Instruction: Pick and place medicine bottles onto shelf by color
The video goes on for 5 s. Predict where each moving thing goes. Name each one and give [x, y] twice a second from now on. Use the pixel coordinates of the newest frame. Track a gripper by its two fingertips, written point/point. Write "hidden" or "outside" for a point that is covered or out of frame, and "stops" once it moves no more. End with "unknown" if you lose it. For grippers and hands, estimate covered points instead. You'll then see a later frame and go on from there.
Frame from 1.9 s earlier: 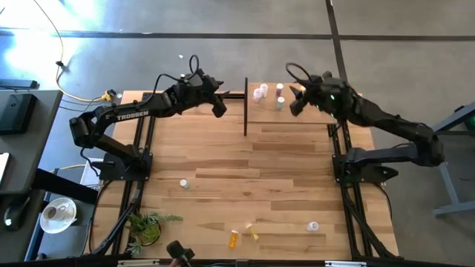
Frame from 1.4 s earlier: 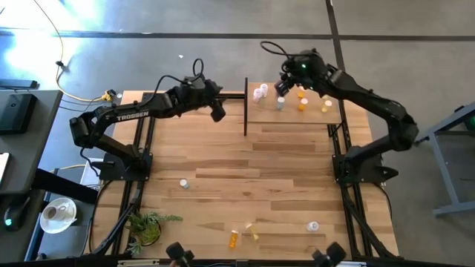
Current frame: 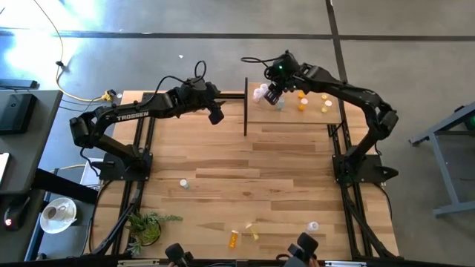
robot's left gripper: [220, 93]/[225, 101] [220, 93]/[225, 102] [219, 94]/[224, 103] [219, 94]/[224, 103] [217, 97]/[222, 106] [217, 105]/[221, 114] [213, 117]/[217, 126] [203, 131]/[207, 140] [199, 146]/[203, 155] [206, 149]/[209, 158] [206, 149]/[209, 158]
robot's right gripper: [269, 88]/[273, 82] [267, 87]/[272, 82] [268, 89]/[272, 84] [263, 88]/[267, 83] [263, 88]/[268, 83] [266, 91]/[271, 85] [264, 117]/[267, 110] [265, 147]/[265, 139] [263, 172]/[263, 165] [269, 194]/[271, 187] [288, 203]/[291, 196]

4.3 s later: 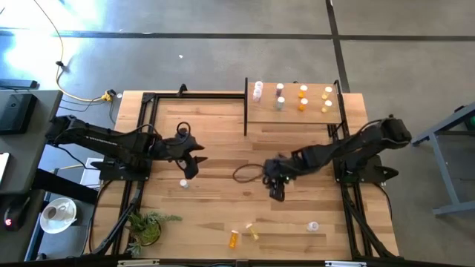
yellow medicine bottle: [252, 231] [252, 231] [252, 231] [252, 231] [252, 231] [252, 231] hidden hidden hidden [247, 208] [247, 178]
robot's left gripper: [204, 149]/[207, 158] [207, 149]/[209, 158] [208, 150]/[211, 159] [210, 150]/[213, 159] [210, 150]/[213, 159] [210, 151]/[213, 159] [210, 151]/[213, 159] [209, 151]/[212, 159] [209, 151]/[212, 159] [212, 149]/[214, 159] [229, 147]/[230, 158]
robot's right gripper: [266, 187]/[268, 181] [283, 198]/[286, 192] [279, 216]/[281, 208] [267, 223]/[268, 215] [258, 225]/[261, 218] [254, 233]/[257, 226] [253, 236]/[256, 229] [256, 232]/[259, 225] [258, 228]/[259, 225] [249, 212]/[250, 207] [250, 176]/[252, 171]

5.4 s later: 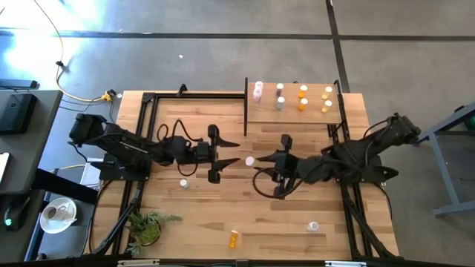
yellow medicine bottle: [252, 162] [247, 152] [245, 143] [245, 141] [245, 139] [245, 139] [246, 146] hidden hidden hidden hidden
robot's left gripper: [240, 146]/[241, 158] [250, 145]/[249, 158] [251, 138]/[251, 151] [251, 132]/[251, 139] [252, 134]/[252, 140] [253, 132]/[254, 138] [250, 142]/[250, 147] [244, 154]/[243, 158] [246, 153]/[245, 158] stops
robot's right gripper: [256, 166]/[257, 160] [252, 155]/[253, 149] [248, 146]/[249, 140] [249, 143]/[249, 137] [250, 143]/[250, 137] [258, 145]/[261, 133] [263, 151]/[267, 141] [242, 161]/[245, 150] stops

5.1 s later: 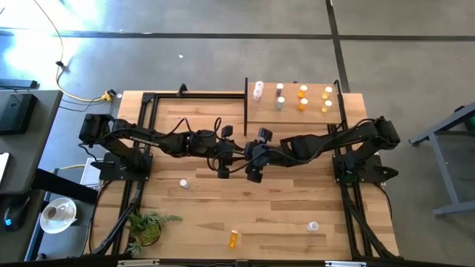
yellow medicine bottle: hidden hidden [255, 139] [280, 124] [309, 114] [325, 113] [331, 117] [331, 116] hidden hidden hidden
robot's right gripper: [243, 157]/[245, 151] [243, 157]/[245, 151] [250, 146]/[252, 141] [276, 121]/[279, 116] [308, 110]/[312, 106] [325, 112]/[330, 109] [331, 118]/[336, 116] [328, 111]/[333, 110] [326, 113]/[331, 112] stops

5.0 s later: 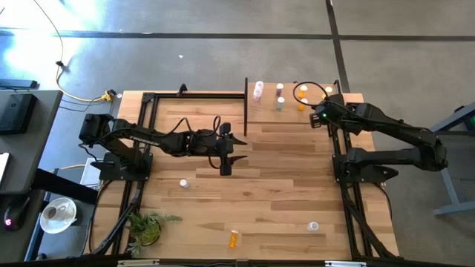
robot's left gripper: [247, 145]/[247, 156] [247, 145]/[247, 156] [247, 145]/[247, 156] [247, 145]/[247, 156] [241, 149]/[241, 160] [227, 161]/[226, 171] [206, 170]/[207, 180] [192, 184]/[193, 195] [178, 192]/[181, 201] [178, 185]/[182, 192] [183, 181]/[187, 188]
robot's right gripper: [324, 113]/[330, 112] [323, 113]/[331, 111] [325, 112]/[333, 110] [324, 109]/[332, 107] [317, 113]/[324, 111] [300, 128]/[306, 124] [285, 141]/[291, 137] [280, 143]/[286, 138] stops

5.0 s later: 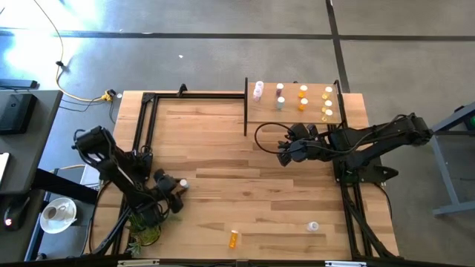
pale teal medicine bottle: [184, 184] [184, 184] [193, 184] [201, 183] [210, 180] [220, 166] [223, 156] stops
robot's left gripper: [183, 181]/[187, 188] [186, 180]/[189, 186] [187, 182]/[189, 186] [195, 182]/[197, 186] [216, 182]/[216, 186] [227, 165]/[227, 170] [229, 156]/[230, 160] stops
robot's right gripper: [279, 141]/[285, 137] [279, 141]/[285, 136] [277, 142]/[283, 137] [261, 154]/[265, 148] [257, 160]/[260, 153] [247, 155]/[250, 144] [235, 153]/[238, 142] [223, 158]/[225, 148] [221, 157]/[224, 147] [220, 159]/[223, 149] [221, 156]/[223, 151]

